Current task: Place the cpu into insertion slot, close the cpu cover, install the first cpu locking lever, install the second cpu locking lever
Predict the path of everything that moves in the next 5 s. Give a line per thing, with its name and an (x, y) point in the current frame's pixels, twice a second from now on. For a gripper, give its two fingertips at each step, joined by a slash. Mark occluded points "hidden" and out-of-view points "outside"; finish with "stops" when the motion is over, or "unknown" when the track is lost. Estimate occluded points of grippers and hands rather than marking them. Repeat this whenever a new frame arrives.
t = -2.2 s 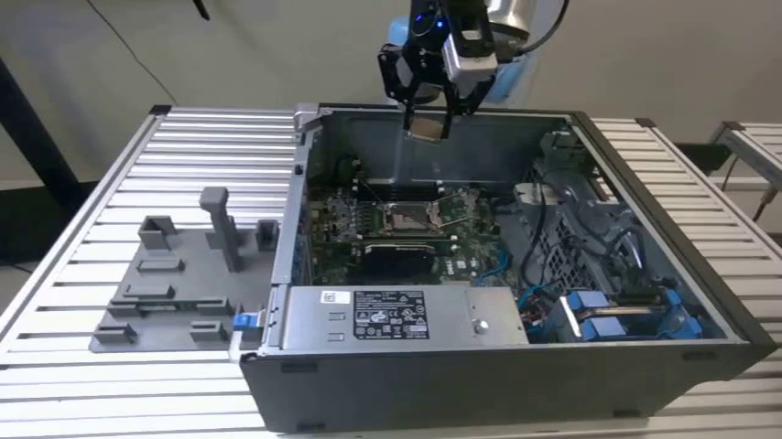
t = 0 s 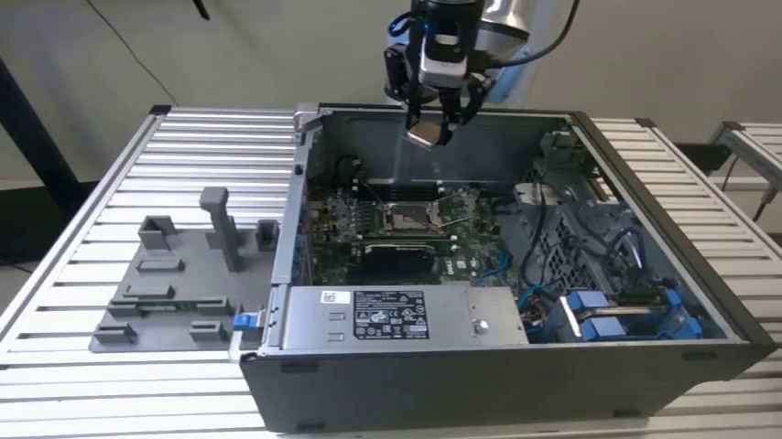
gripper: (442, 142)/(414, 129) (442, 143)/(415, 130) (441, 145)/(415, 130) (440, 147)/(415, 131) (439, 148)/(416, 132) (438, 150)/(418, 133) (437, 151)/(418, 134) (437, 153)/(420, 135) (433, 155)/(417, 136) (429, 157)/(415, 138) (427, 159)/(414, 140)

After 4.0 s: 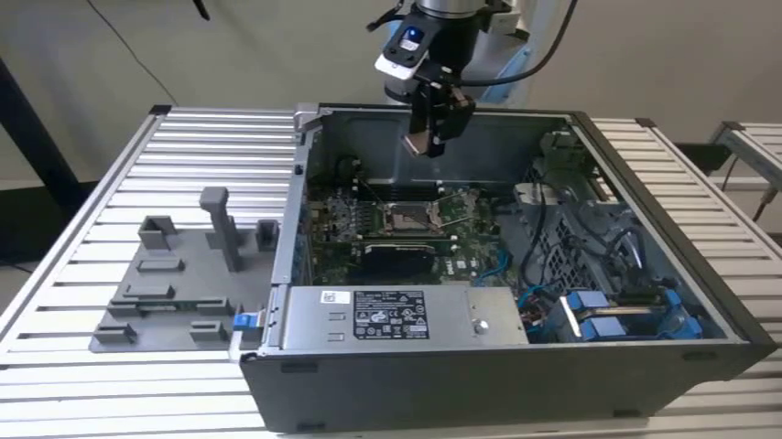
square CPU chip: (420, 143) (419, 144) (418, 146) (418, 147) (417, 149) (417, 150) (417, 151) (417, 152) stops
gripper: (433, 155)/(417, 136) (429, 157)/(415, 138) (427, 159)/(414, 140) (426, 161)/(414, 142) (425, 163)/(415, 143) (424, 164)/(417, 144) (423, 165)/(418, 145) stops

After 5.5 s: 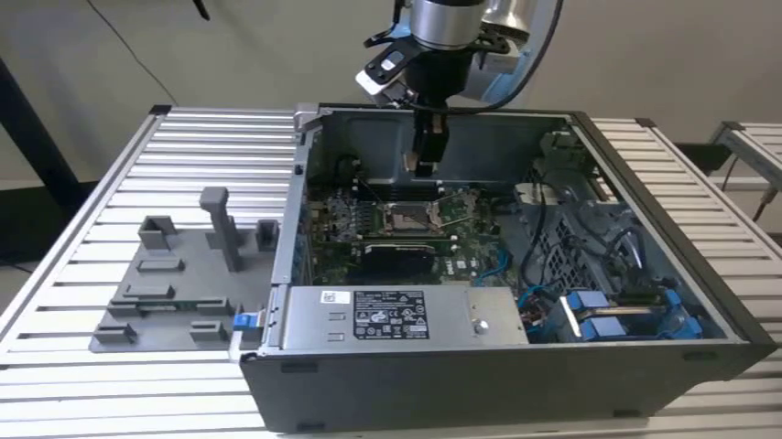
square CPU chip: (417, 160) (417, 164) (417, 169) (416, 173) (415, 177) (415, 181) (414, 186) (414, 190) (414, 194) stops
gripper: (423, 175)/(420, 155) (423, 180)/(419, 159) (422, 183)/(419, 163) (422, 186)/(419, 166) (421, 190)/(418, 170) (421, 195)/(418, 175) (420, 200)/(417, 180) (420, 205)/(417, 184) (419, 208)/(416, 188) stops

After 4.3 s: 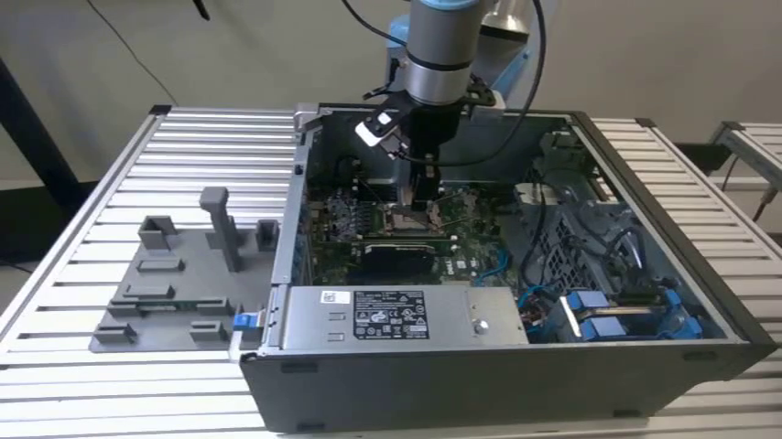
square CPU chip: (414, 196) (414, 199) (414, 202) (413, 205) (413, 208) stops
gripper: (419, 210)/(416, 190) (418, 213)/(416, 193) (418, 215)/(415, 195) (417, 218)/(414, 198) (417, 221)/(414, 201) (416, 223)/(413, 203) stops

